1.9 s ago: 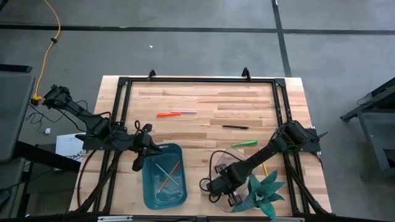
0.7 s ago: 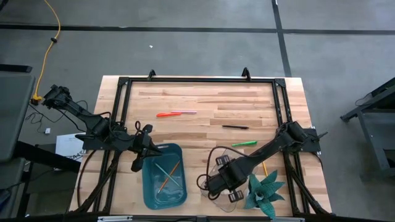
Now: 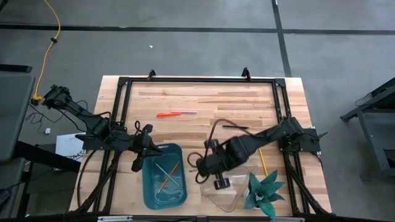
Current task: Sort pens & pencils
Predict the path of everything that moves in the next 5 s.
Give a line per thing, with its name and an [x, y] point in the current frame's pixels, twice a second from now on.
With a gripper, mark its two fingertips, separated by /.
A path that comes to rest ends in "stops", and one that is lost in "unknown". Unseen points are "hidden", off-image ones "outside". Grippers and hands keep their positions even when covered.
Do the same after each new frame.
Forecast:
dark pencil: hidden hidden [162, 147] [162, 145] [161, 142] [161, 139] stops
robot's left gripper: [162, 153]/[162, 155] [163, 146]/[163, 148] [164, 142]/[164, 144] [158, 138]/[158, 140] [157, 137]/[156, 140] [160, 139]/[159, 143] [160, 137]/[158, 144] [160, 135]/[159, 141] [162, 137]/[161, 143] stops
robot's right gripper: [209, 167]/[209, 167] [186, 162]/[186, 162] [167, 153]/[167, 153] [166, 145]/[166, 145] [164, 141]/[164, 141] [164, 141]/[164, 141] stops

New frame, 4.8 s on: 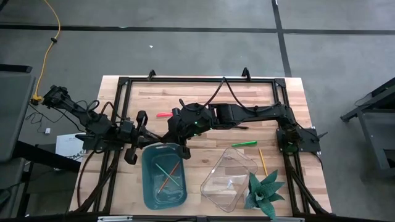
dark pencil: [159, 139] [158, 140] [157, 152] [157, 168] [156, 178] [156, 184] stops
robot's left gripper: [162, 140]/[162, 140] [162, 139]/[161, 140] [158, 151]/[158, 152] [161, 169]/[161, 170] [162, 171]/[161, 175] [171, 151]/[169, 158] [158, 119]/[158, 125] [164, 103]/[164, 107] [168, 94]/[169, 98] [167, 101]/[168, 105] [167, 101]/[168, 105]
robot's right gripper: [162, 140]/[162, 140] [164, 141]/[164, 134] [182, 134]/[182, 127] [200, 132]/[200, 124] [205, 135]/[205, 128] [213, 120]/[214, 112] [234, 105]/[236, 98] [240, 128]/[241, 123] [258, 134]/[261, 131] [265, 144]/[270, 143] [266, 153]/[271, 152]

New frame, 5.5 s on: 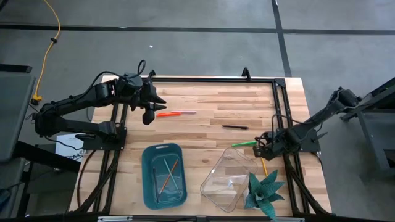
yellow pencil: [264, 163] [264, 163] [264, 163] [264, 163] [264, 163] [262, 162] [256, 153] [249, 135] [236, 115] [222, 105] [216, 103]
robot's left gripper: [166, 103]/[166, 107] [166, 103]/[166, 107] [166, 103]/[166, 107] [166, 103]/[166, 107] [166, 103]/[166, 107] [166, 103]/[166, 107] [166, 103]/[166, 107] [167, 102]/[168, 106] [173, 98]/[173, 102] [185, 104]/[184, 108] [198, 104]/[197, 107]
robot's right gripper: [261, 156]/[266, 156] [262, 156]/[267, 156] [259, 152]/[263, 152] [258, 154]/[263, 153] [261, 154]/[264, 153] [261, 153]/[262, 153] [252, 142]/[252, 142] [245, 119]/[245, 119] [235, 100]/[235, 100] [218, 93]/[218, 93] [214, 90]/[214, 90]

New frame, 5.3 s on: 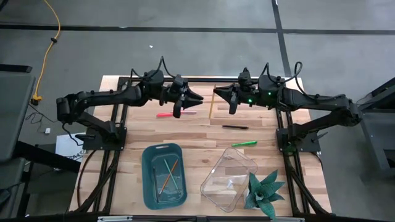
yellow pencil: [212, 102] [208, 104] [205, 106] [205, 107] [204, 107] [200, 111] [185, 122] [170, 138] [166, 160] [161, 169] [165, 179]
robot's left gripper: [203, 100]/[203, 103] [206, 102]/[205, 106] [207, 108]/[206, 111] [207, 107]/[207, 110] [207, 108]/[207, 108] [207, 108]/[207, 108] [185, 119]/[185, 119] [171, 140]/[171, 141] [166, 164]/[166, 164] [163, 168]/[163, 169] [164, 167]/[165, 171]
robot's right gripper: [213, 90]/[213, 90] [207, 95]/[207, 95] [204, 96]/[204, 96] [204, 96]/[204, 96] [204, 97]/[204, 96] [206, 95]/[207, 91] [227, 87]/[229, 83] [230, 86]/[233, 82] [230, 93]/[233, 88] [231, 100]/[233, 95] [232, 103]/[233, 97]

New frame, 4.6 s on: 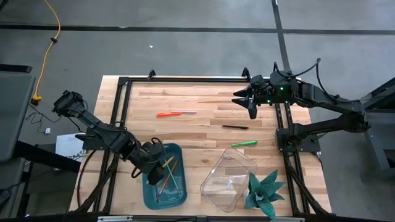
yellow pencil: [160, 170] [167, 182] stops
robot's left gripper: [164, 168]/[164, 169] [163, 165]/[165, 171] [172, 137]/[173, 143] [165, 113]/[166, 118] [160, 110]/[161, 115] [159, 110]/[161, 115] [159, 110]/[161, 115] [159, 110]/[161, 115] [159, 110]/[161, 115] [159, 111]/[161, 116] [160, 114]/[161, 119]
robot's right gripper: [231, 100]/[233, 95] [233, 103]/[234, 98] [232, 116]/[234, 111] [235, 124]/[236, 120] [230, 125]/[231, 121] [234, 128]/[235, 124] [235, 128]/[236, 125] [233, 126]/[233, 126] [213, 116]/[213, 116] [210, 137]/[210, 137] [224, 165]/[224, 164]

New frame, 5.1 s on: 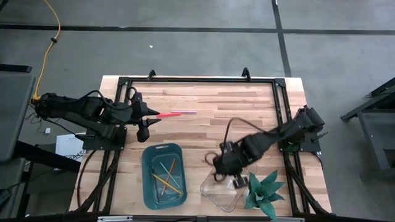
green pen: hidden hidden [244, 144] [244, 144] [244, 144] [244, 144] [244, 144] [244, 144] [244, 143] [234, 130] [227, 122]
robot's right gripper: [227, 171]/[227, 170] [231, 177]/[230, 176] [231, 181]/[229, 176] [219, 135]/[220, 130] [240, 132]/[242, 128] [252, 144]/[252, 140] [247, 146]/[247, 142] [244, 146]/[244, 143] [244, 144]/[244, 142] [233, 134]/[233, 134] [217, 132]/[217, 132]

